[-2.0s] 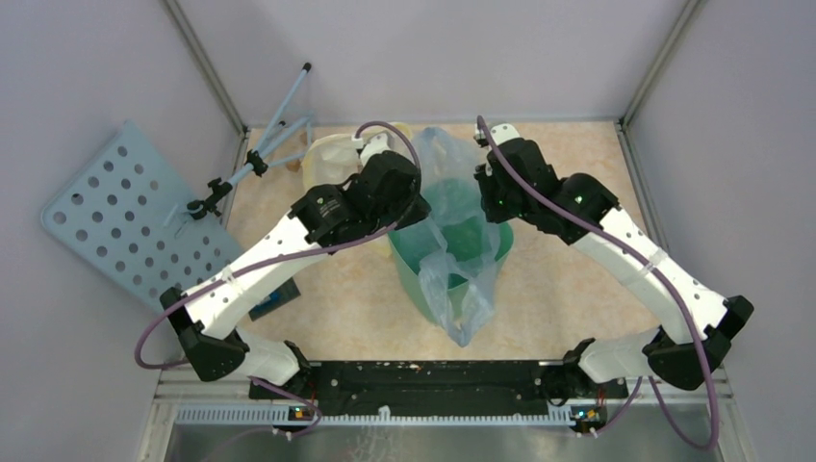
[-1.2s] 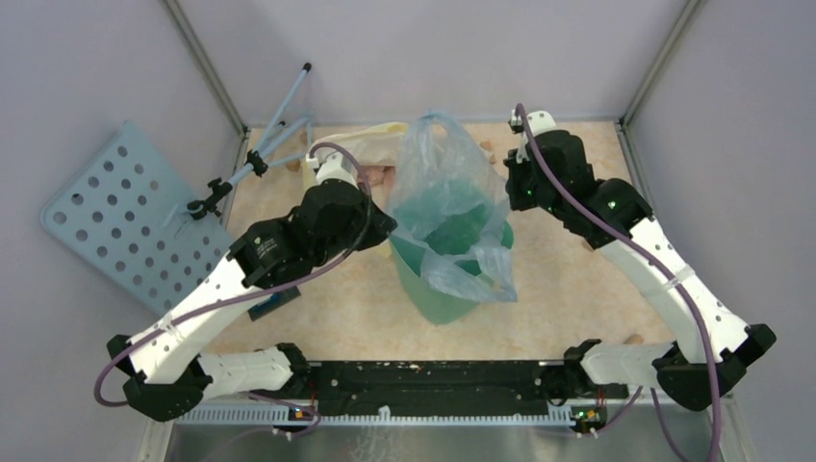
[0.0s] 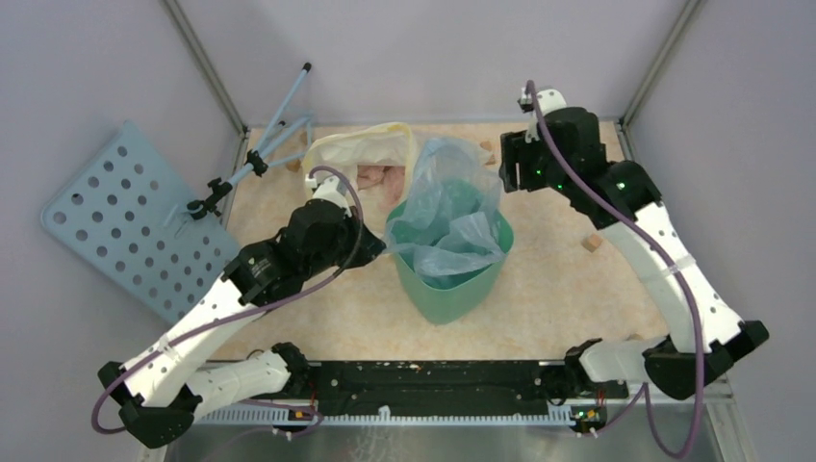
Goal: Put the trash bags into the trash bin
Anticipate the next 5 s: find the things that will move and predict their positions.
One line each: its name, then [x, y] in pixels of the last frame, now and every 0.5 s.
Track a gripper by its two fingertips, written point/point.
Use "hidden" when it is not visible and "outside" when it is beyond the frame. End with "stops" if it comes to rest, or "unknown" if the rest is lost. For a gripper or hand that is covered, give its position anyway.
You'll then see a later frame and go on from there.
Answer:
translucent blue trash bag: [447, 214] [447, 214] [447, 214] [449, 218] [451, 231] [452, 241] [451, 241] [450, 243] [447, 250] [444, 256] [447, 258]
robot's left gripper: [384, 245]/[384, 245] [387, 246]/[387, 246] [389, 247]/[389, 247] [384, 247]/[384, 247] [375, 247]/[375, 247] [378, 249]/[378, 249] [379, 249]/[379, 249] [377, 249]/[377, 249] [371, 249]/[371, 249] [367, 255]/[367, 255] [381, 254]/[381, 254]
robot's right gripper: [502, 171]/[529, 164] [494, 208]/[513, 191] [489, 255]/[498, 238] [490, 272]/[490, 272] [507, 320]/[512, 317] [501, 307]/[512, 292] [481, 269]/[490, 258] [473, 271]/[482, 264] [490, 270]/[490, 270] [506, 275]/[524, 270] [470, 283]/[477, 272]

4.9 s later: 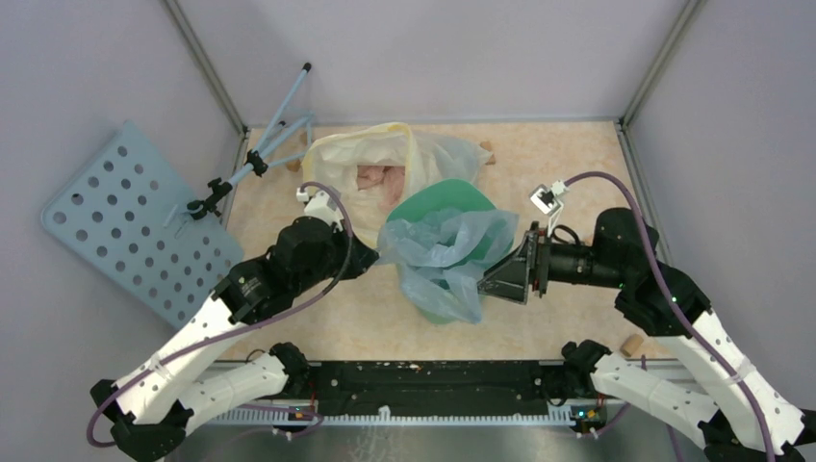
robot's left gripper: [376, 254]/[376, 254] [382, 253]/[382, 253] [382, 253]/[382, 253] [383, 252]/[383, 252] [377, 253]/[377, 253] [366, 253]/[366, 253] [359, 252]/[366, 251] [326, 242]/[358, 242] [347, 221]/[378, 242] [377, 204]/[400, 245] [395, 210]/[408, 259]
robot's right gripper: [474, 284]/[483, 273] [474, 277]/[482, 266] [478, 282]/[486, 273] [469, 279]/[472, 277] [496, 281]/[496, 281] [516, 294]/[516, 294] [528, 276]/[537, 275] [516, 270]/[537, 263] [498, 243]/[528, 230] [485, 238]/[512, 215] [466, 246]/[466, 246]

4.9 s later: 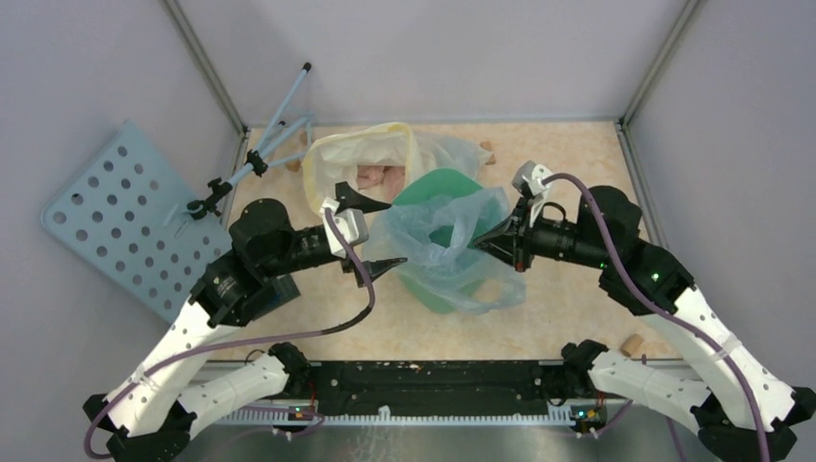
translucent blue trash bag: [449, 246] [453, 249] [452, 249] [447, 237] [445, 234] [445, 233] [445, 230] [445, 233] [446, 236] [451, 232] [452, 230]
robot's left gripper: [392, 208]/[406, 256] [412, 206]/[423, 255] [424, 206]/[433, 239] [425, 193]/[425, 193] [415, 182]/[415, 182] [410, 171]/[410, 171] [390, 155]/[390, 155] [385, 168]/[385, 168] [379, 186]/[379, 186] stops
robot's right gripper: [473, 242]/[473, 242] [442, 241]/[442, 240] [438, 230]/[438, 230] [456, 227]/[463, 220] [497, 244]/[515, 234] [505, 246]/[506, 246] [509, 239]/[510, 239] [511, 242]/[511, 242] [512, 237]/[512, 237] [519, 214]/[519, 214] [522, 207]/[524, 207]

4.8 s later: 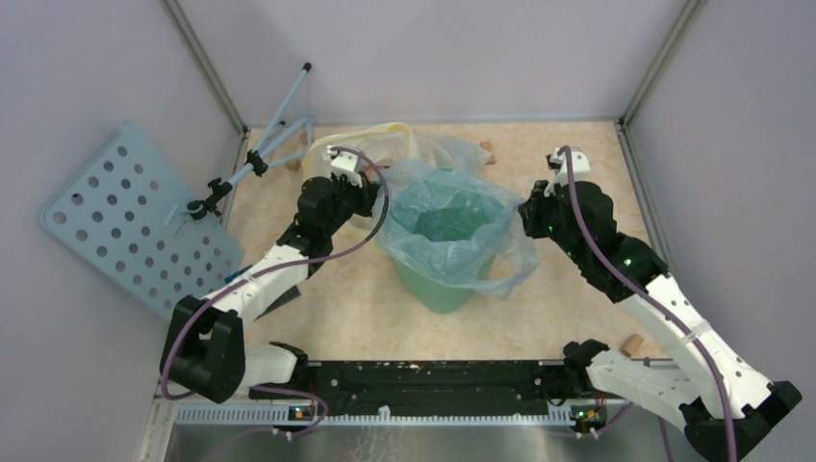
robot's left gripper: [380, 185]/[380, 185] [380, 198]/[380, 198] [368, 184]/[388, 188] [320, 187]/[354, 177] [331, 184]/[364, 179] [339, 180]/[371, 177] [351, 181]/[363, 180] [367, 195]/[371, 195] [378, 214]/[380, 214] [377, 208]/[380, 208] [374, 204]/[378, 204]
robot's right gripper: [521, 206]/[523, 206] [515, 230]/[517, 230] [520, 220]/[541, 215] [487, 206]/[512, 192] [454, 197]/[471, 175] [459, 179]/[469, 170] [468, 159]/[468, 159] [473, 163]/[473, 163] [487, 182]/[496, 180] [530, 180]/[560, 177] [512, 243]/[530, 239]

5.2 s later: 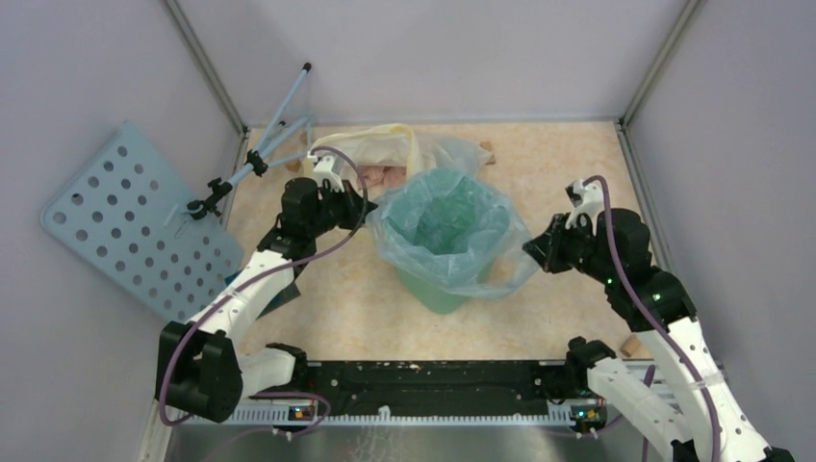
robot's left gripper: [376, 206]/[376, 206] [377, 219]/[377, 219] [377, 222]/[377, 222] [359, 216]/[374, 214] [341, 212]/[365, 205] [354, 220]/[367, 211] [372, 240]/[380, 223] [380, 228]/[383, 218] [382, 225]/[382, 225] [383, 236]/[383, 236] [380, 233]/[380, 233]
robot's right gripper: [525, 244]/[526, 244] [533, 255]/[533, 255] [526, 271]/[528, 272] [530, 255]/[550, 265] [507, 288]/[521, 299] [509, 290]/[509, 290] [506, 290]/[507, 290] [504, 292]/[504, 292] [504, 297]/[504, 297] [504, 299]/[504, 299] [517, 268]/[534, 279]

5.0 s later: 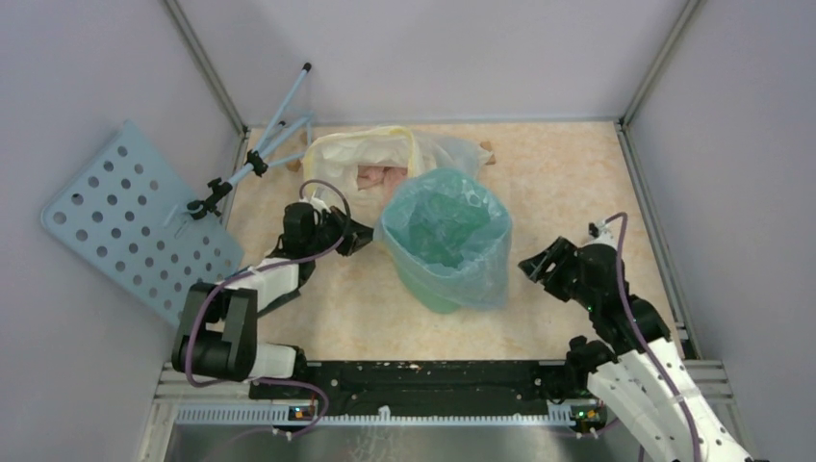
robot's right gripper: [522, 263]/[538, 274] [524, 214]/[524, 214] [453, 225]/[453, 225] [446, 250]/[446, 250] [451, 263]/[451, 262] [452, 267]/[452, 267] [455, 273]/[455, 273] [458, 283]/[458, 283] [458, 290]/[459, 289] [457, 281]/[458, 281] [458, 273]/[458, 272]

